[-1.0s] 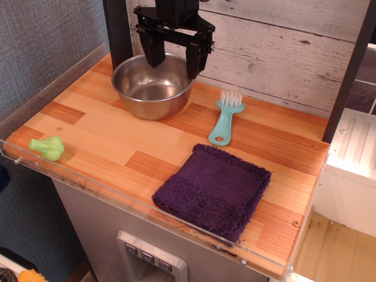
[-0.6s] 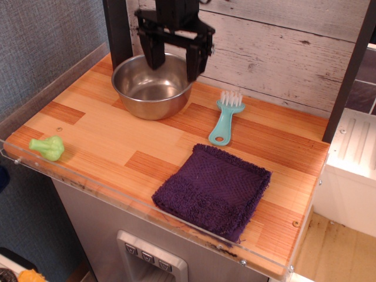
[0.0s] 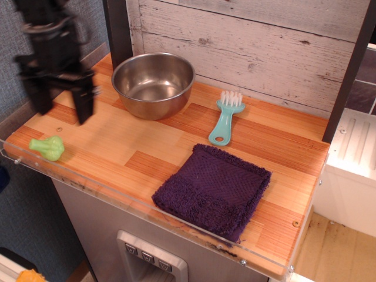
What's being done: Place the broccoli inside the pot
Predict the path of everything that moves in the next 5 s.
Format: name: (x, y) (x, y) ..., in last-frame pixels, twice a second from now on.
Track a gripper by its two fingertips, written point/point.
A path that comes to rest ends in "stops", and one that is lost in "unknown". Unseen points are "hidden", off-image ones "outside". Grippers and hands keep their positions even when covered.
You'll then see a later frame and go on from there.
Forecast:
green toy broccoli: (48, 148) (49, 149) (53, 152) (54, 154) (62, 155) (73, 143) (85, 132) (140, 66) (169, 82) (166, 91) (168, 90)
black robot gripper: (43, 113)/(83, 122) (42, 140)/(72, 156) (53, 142)/(74, 155) (55, 144)/(81, 157) (55, 152)/(83, 167) (66, 141)/(91, 154) (78, 130)/(99, 140) (130, 65)/(153, 74) (154, 61)/(179, 72) (146, 69)/(177, 83) (132, 82)/(166, 96)

